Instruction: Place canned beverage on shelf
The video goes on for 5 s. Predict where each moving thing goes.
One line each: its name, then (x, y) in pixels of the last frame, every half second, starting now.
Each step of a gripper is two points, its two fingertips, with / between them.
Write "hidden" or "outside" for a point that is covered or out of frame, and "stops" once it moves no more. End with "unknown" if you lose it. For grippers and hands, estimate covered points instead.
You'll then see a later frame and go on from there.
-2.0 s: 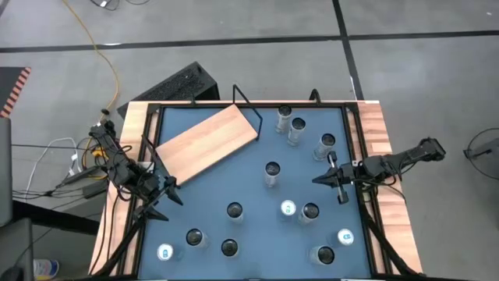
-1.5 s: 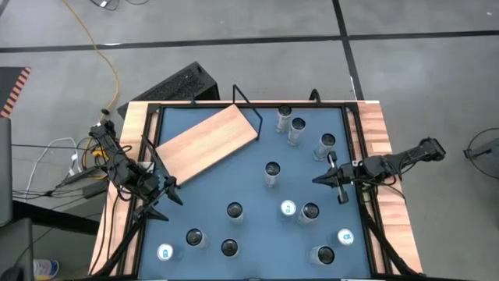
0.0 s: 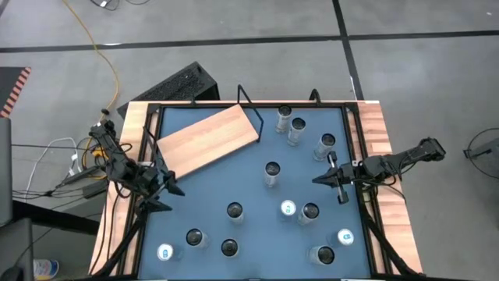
robot's left gripper: (184, 196)/(172, 210) (168, 198)/(147, 208) (175, 230)/(155, 252) (166, 241)/(161, 267) (164, 227)/(167, 251) (165, 235)/(166, 258) (166, 239)/(166, 262) (169, 238)/(167, 260) stops

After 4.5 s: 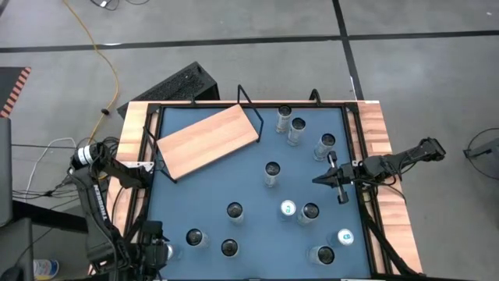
blue beverage can: (169, 252) (169, 252) (169, 252) hidden hidden (193, 186) (214, 135) (224, 109) (227, 105) (229, 102) (229, 100)
robot's left gripper: (170, 242)/(167, 264) (170, 241)/(167, 262) (174, 241)/(172, 260) (175, 242)/(177, 255) (170, 222)/(177, 233) (190, 182)/(199, 190) (206, 121)/(218, 125) (211, 96)/(222, 96) (219, 99)/(229, 99) (222, 95)/(232, 94) (221, 97)/(232, 95)

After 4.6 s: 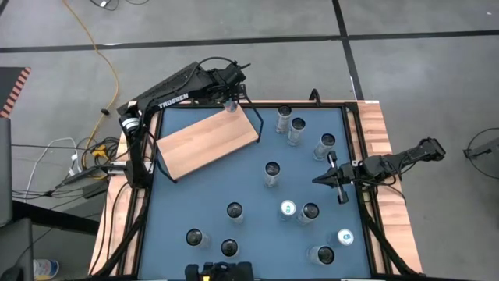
robot's left gripper: (221, 96)/(231, 94) (222, 97)/(232, 95) (222, 97)/(232, 94) (219, 97)/(229, 94) (219, 96)/(229, 94) (219, 100)/(229, 100) (223, 98)/(238, 99) (224, 99)/(241, 99) (220, 97)/(237, 100) (224, 101)/(240, 104) (218, 107)/(234, 115)

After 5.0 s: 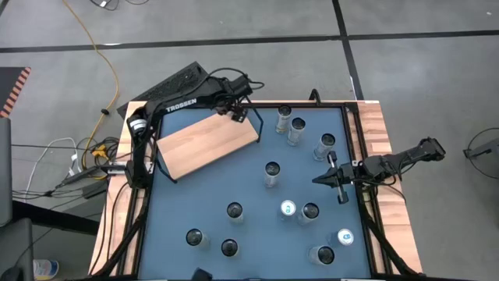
robot's left gripper: (218, 107)/(234, 115) (226, 108)/(240, 124) (177, 107)/(193, 127) (184, 139)/(195, 159) (185, 133)/(198, 153) stops
robot's right gripper: (313, 181)/(313, 181) (313, 181)/(313, 181) (321, 165)/(321, 165) (345, 131)/(345, 131) (301, 111)/(305, 103) (248, 92)/(252, 78) (225, 90)/(228, 77) (228, 98)/(230, 86) stops

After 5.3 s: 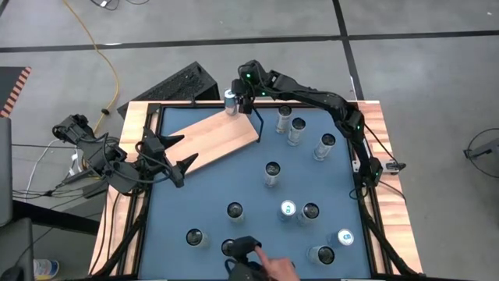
robot's left gripper: (186, 135)/(199, 153) (186, 135)/(199, 153) (195, 131)/(207, 147) (228, 135)/(233, 156) (252, 158)/(254, 179) (234, 150)/(237, 171) (219, 154)/(222, 176) (218, 147)/(223, 170) (219, 148)/(223, 171) (230, 169)/(229, 192) (256, 181)/(252, 206)
robot's right gripper: (233, 97)/(235, 84) (234, 97)/(236, 84) (266, 84)/(270, 68) (308, 90)/(314, 75) (307, 103)/(312, 89) (294, 103)/(297, 90) (313, 119)/(317, 108) (322, 124)/(330, 115) (325, 132)/(333, 123) (320, 137)/(327, 127) (317, 145)/(323, 135)

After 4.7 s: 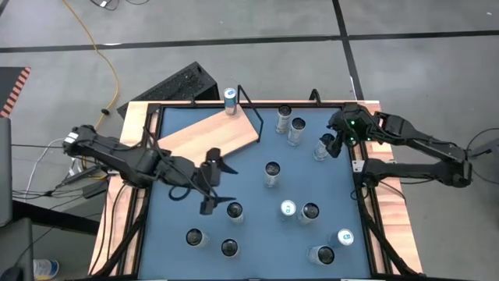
blue beverage can: (287, 211) (287, 211) (287, 211) (287, 211) (287, 211) (287, 211) (287, 211) (287, 211) (287, 212) (280, 198) (266, 166)
robot's left gripper: (240, 173)/(238, 197) (268, 184)/(262, 207) (289, 190)/(280, 211) (295, 194)/(286, 214) (296, 197)/(287, 217) (296, 198)/(288, 217) (295, 199)/(287, 218) (291, 204)/(287, 215) (290, 204)/(289, 215) (288, 198)/(289, 209) (253, 132)/(261, 142)
robot's right gripper: (319, 138)/(326, 127) (317, 150)/(321, 139) stops

